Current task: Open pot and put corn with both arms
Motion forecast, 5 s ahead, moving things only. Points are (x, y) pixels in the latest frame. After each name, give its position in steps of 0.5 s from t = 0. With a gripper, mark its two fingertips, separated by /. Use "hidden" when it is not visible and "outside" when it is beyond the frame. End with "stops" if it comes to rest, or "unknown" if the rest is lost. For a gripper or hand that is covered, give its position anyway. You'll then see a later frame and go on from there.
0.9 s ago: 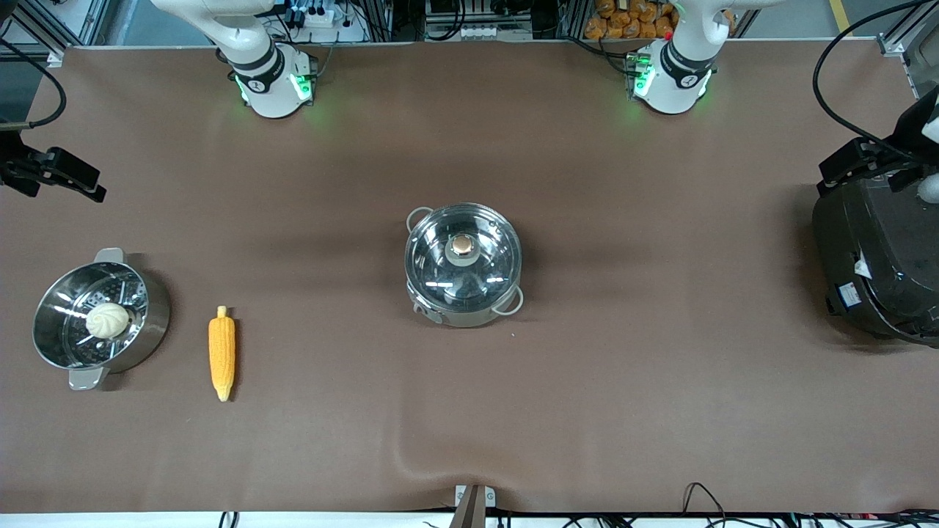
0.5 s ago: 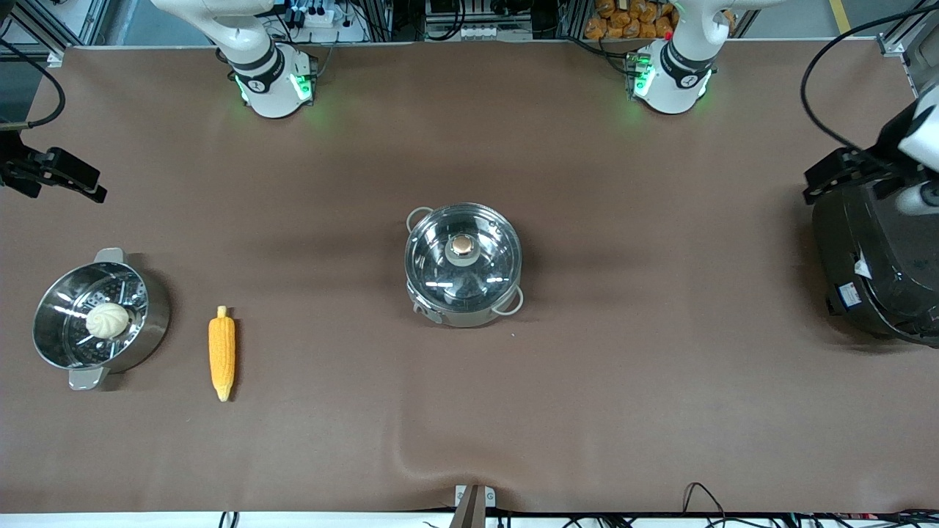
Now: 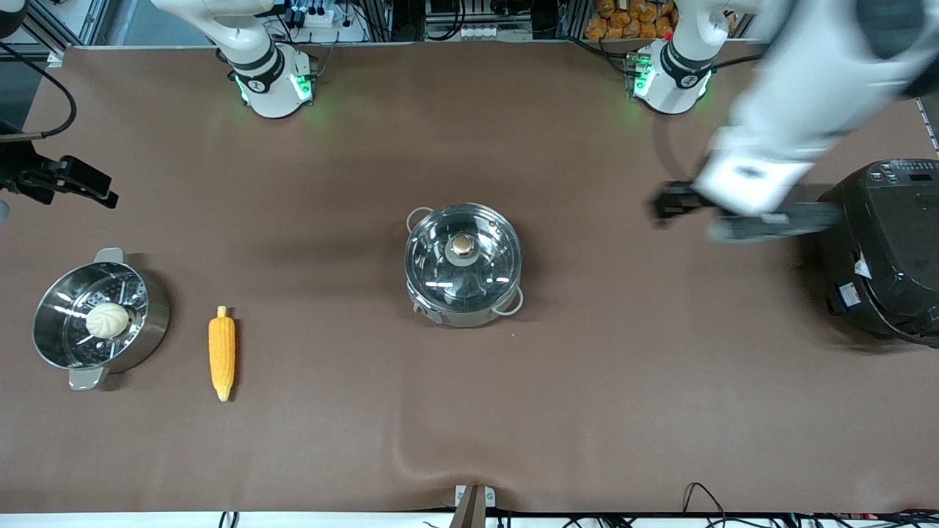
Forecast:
yellow corn cob: (222, 353) (222, 353) (222, 353) (222, 353) (221, 354) (219, 356) (226, 364) (299, 337) (404, 292) (447, 274) (455, 270)
glass pot lid: (462, 257) (462, 257) (462, 257) (462, 257) (462, 257) (473, 256) (574, 252) (646, 257) (704, 265) (716, 272) (702, 278)
robot's left gripper: (655, 224)/(710, 215) (468, 243)/(513, 226) (442, 251)/(481, 231) (445, 254)/(478, 236) (450, 254)/(475, 240) (451, 254)/(471, 243) (520, 247)/(543, 232) (707, 259)/(730, 245) (734, 268)/(754, 257) (710, 272)/(728, 262) (696, 281)/(713, 272)
robot's right gripper: (55, 200)/(114, 203) (103, 261)/(157, 257) (164, 316)/(208, 311) (184, 348)/(226, 339) (192, 358)/(231, 348) (205, 358)/(227, 353) (213, 369)/(227, 365) (280, 353)/(295, 343) (406, 301)/(415, 288) (456, 267)/(462, 255) (456, 263)/(464, 246)

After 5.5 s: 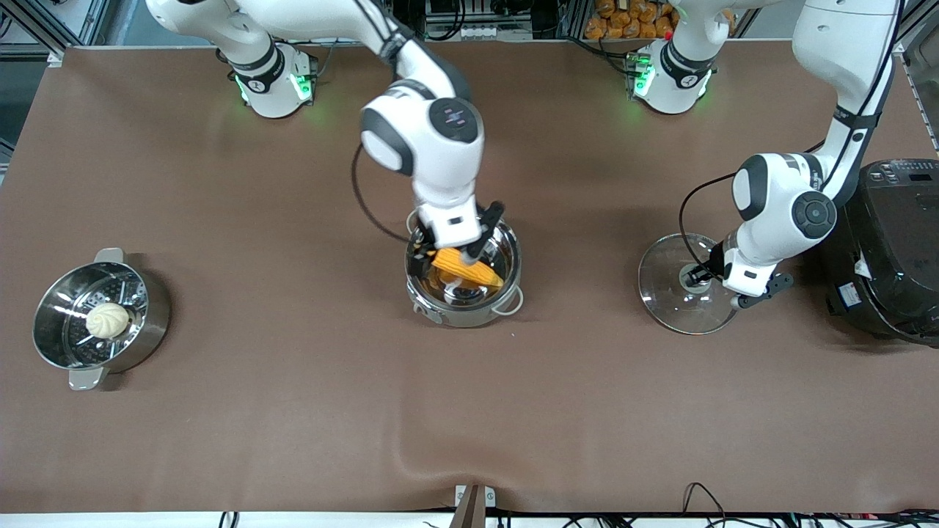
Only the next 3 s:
robot's left gripper: (689, 282)/(705, 273) (687, 288)/(710, 276) (729, 274)/(771, 257) (808, 265)/(860, 251) (844, 243)/(908, 234) (839, 215)/(901, 205) (843, 196)/(908, 186)
robot's right gripper: (420, 277)/(441, 243) (283, 320)/(325, 291) (150, 296)/(204, 279) (57, 222)/(118, 214) (46, 180)/(106, 182) (36, 168)/(97, 171) (36, 168)/(98, 171)

